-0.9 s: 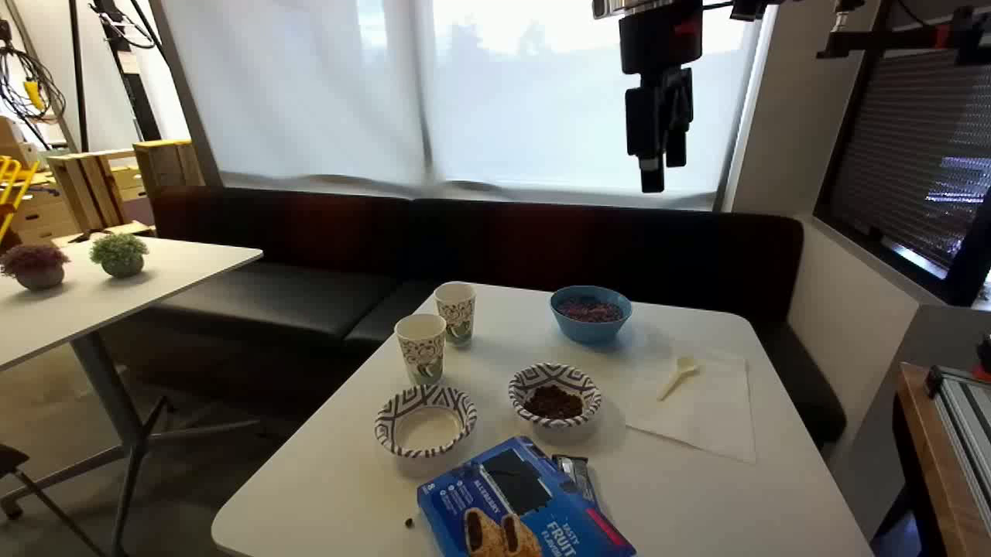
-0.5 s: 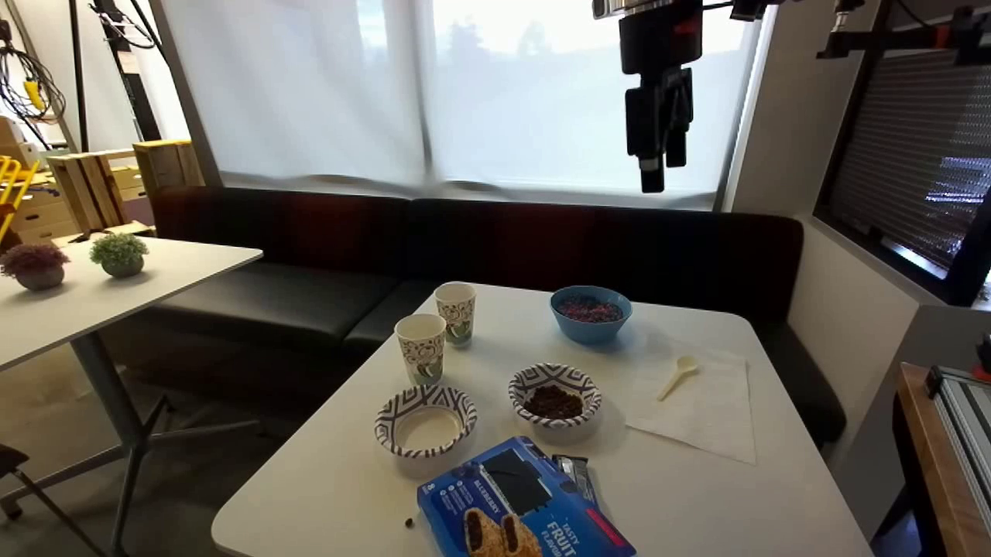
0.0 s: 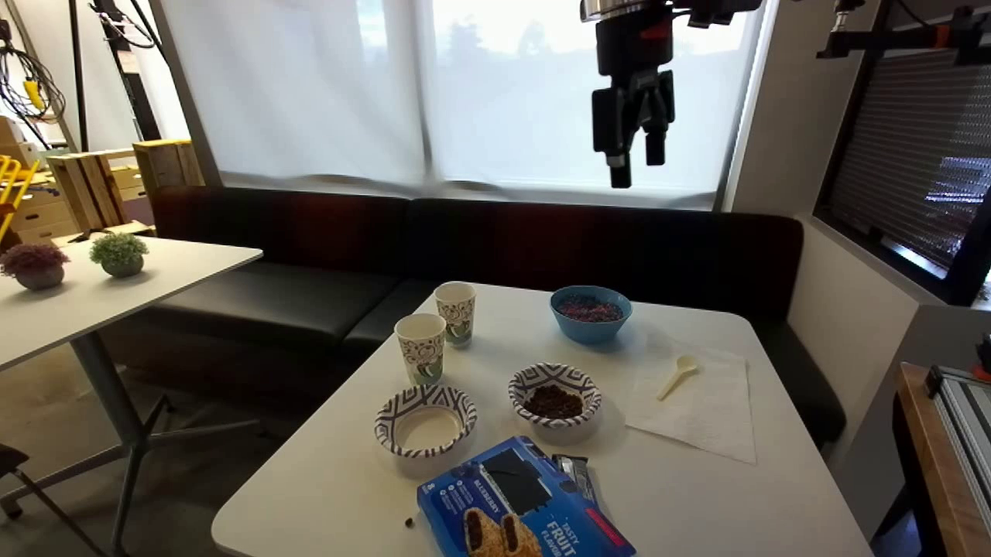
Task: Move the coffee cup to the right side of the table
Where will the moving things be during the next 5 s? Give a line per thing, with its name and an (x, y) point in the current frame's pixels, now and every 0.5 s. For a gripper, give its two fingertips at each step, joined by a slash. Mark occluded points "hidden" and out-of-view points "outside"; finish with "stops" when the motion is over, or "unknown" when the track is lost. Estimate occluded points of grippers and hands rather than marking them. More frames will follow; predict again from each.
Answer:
patterned paper coffee cup: (421, 350) (421, 350) (421, 350) (421, 350) (421, 350) (421, 350) (421, 350) (423, 346) (439, 328) (475, 315) (558, 314)
gripper: (652, 165)/(622, 187) (543, 219)/(497, 230) (479, 285)/(431, 293) (469, 296)/(421, 303) (470, 298)/(422, 304) (475, 311)/(427, 314) (460, 327)/(426, 329) (440, 333)/(432, 334) (439, 316)/(437, 316) (497, 298)/(494, 298) (585, 306)/(583, 306)

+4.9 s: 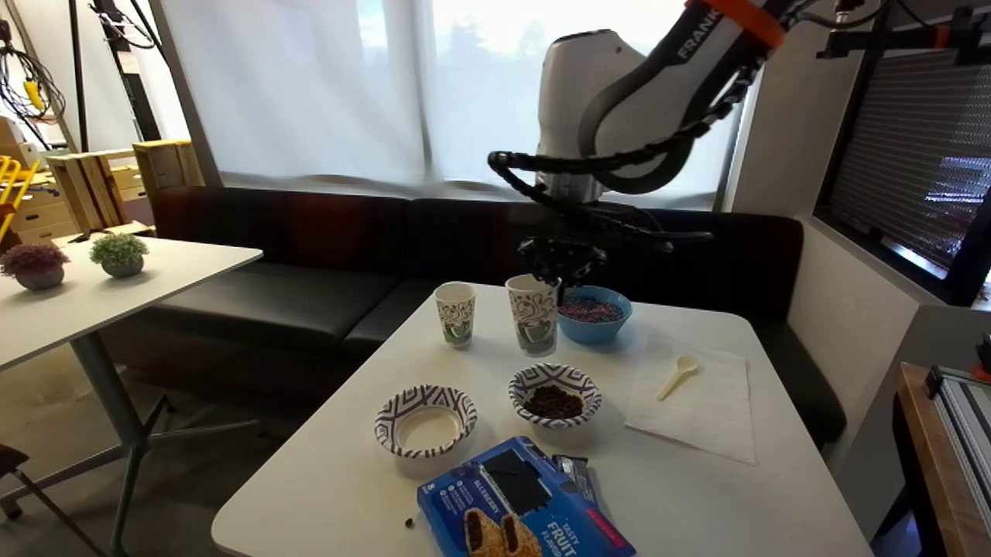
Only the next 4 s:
patterned paper coffee cup: (533, 314) (627, 314) (634, 314) (643, 314) (658, 315) (653, 324) (650, 332) stops
gripper: (558, 303)/(555, 302) (656, 307)/(653, 307) (660, 308)/(658, 307) (666, 309)/(664, 308) (683, 313)/(681, 312) (674, 323)/(673, 322) (669, 340)/(667, 339) (670, 328)/(645, 315) (693, 286)/(635, 272)

